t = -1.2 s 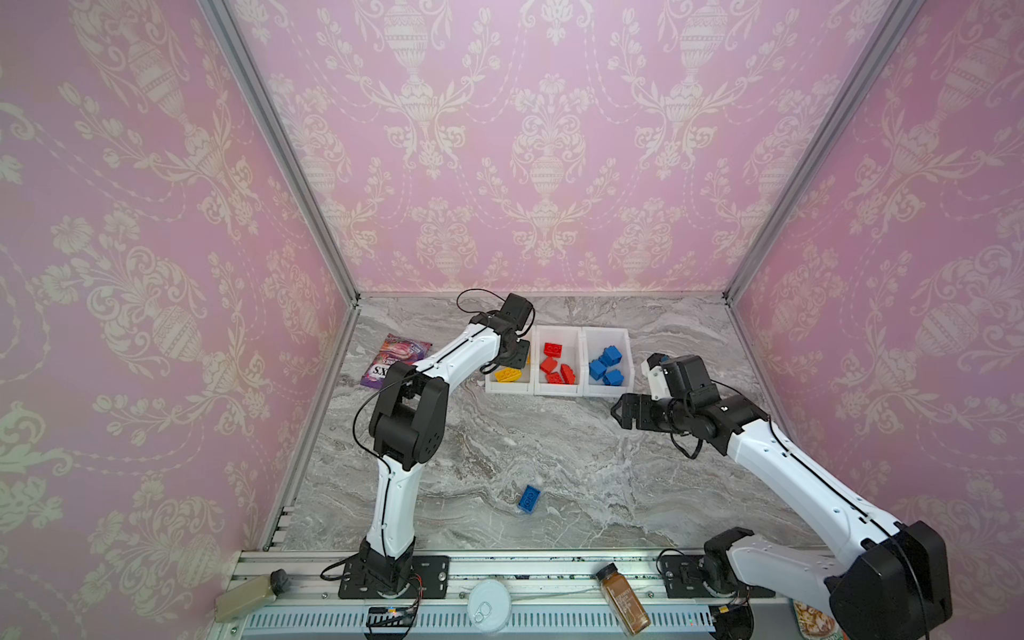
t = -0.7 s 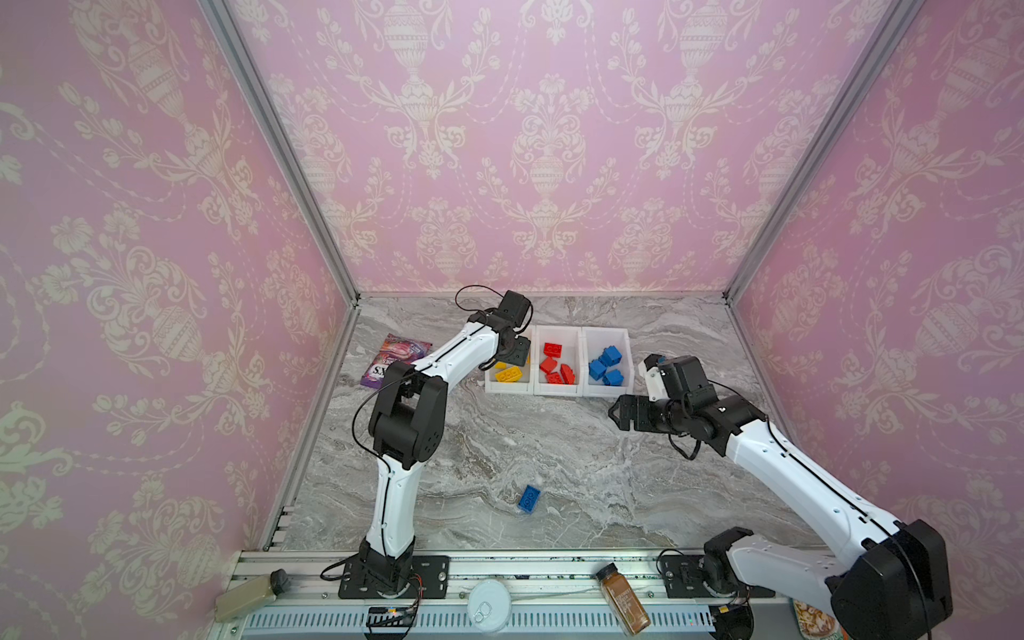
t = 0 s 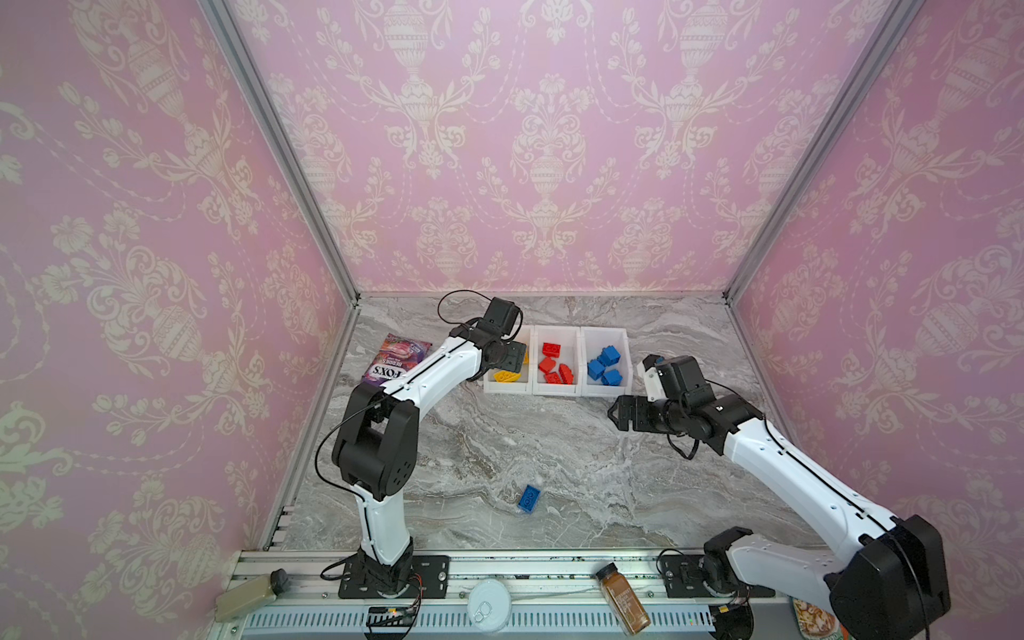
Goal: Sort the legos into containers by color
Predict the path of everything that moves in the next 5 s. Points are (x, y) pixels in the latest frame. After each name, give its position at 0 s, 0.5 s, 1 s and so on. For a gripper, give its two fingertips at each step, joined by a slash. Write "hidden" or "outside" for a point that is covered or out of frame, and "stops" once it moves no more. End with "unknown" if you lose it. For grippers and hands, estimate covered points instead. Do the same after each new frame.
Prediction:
robot's left gripper: (488, 351)/(517, 358) (503, 394)/(539, 412) (510, 458)/(545, 479) (517, 486)/(545, 504) (521, 492)/(543, 504) (525, 494)/(537, 501) (551, 424)/(564, 429) (588, 360)/(600, 365) (593, 345)/(604, 349) stops

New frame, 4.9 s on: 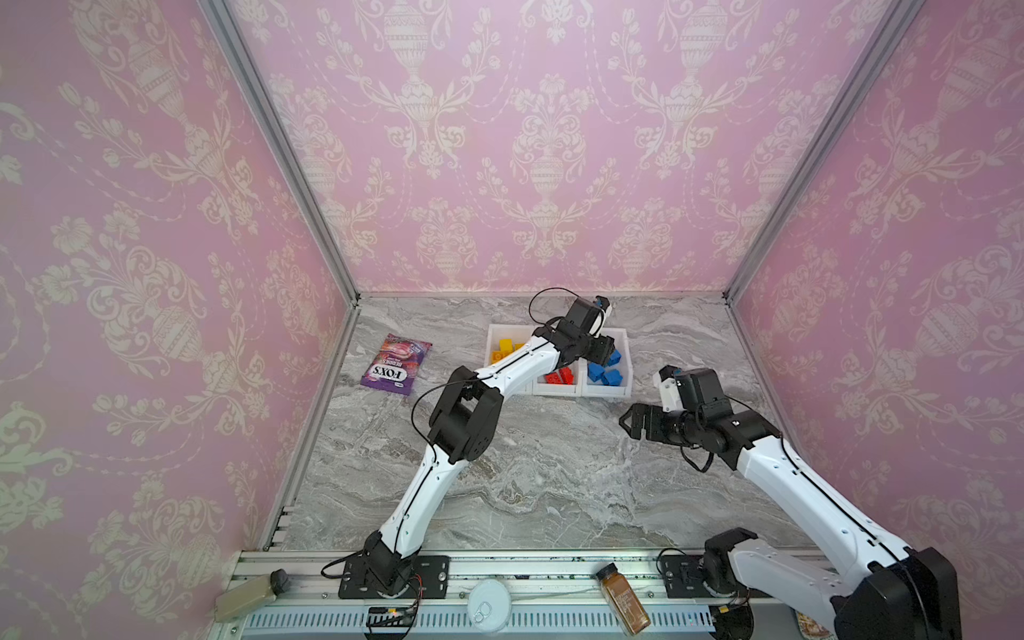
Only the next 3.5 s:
robot's left gripper: (592, 340)/(612, 347) (583, 336)/(609, 346) (534, 358)/(570, 373) (454, 366)/(494, 371) (403, 386)/(445, 387) (392, 395)/(433, 393) (389, 391)/(430, 387) (389, 389)/(429, 385)
robot's right gripper: (620, 421)/(656, 427) (620, 418)/(655, 424) (622, 405)/(659, 410) (639, 381)/(680, 384) (651, 382)/(692, 382) stops

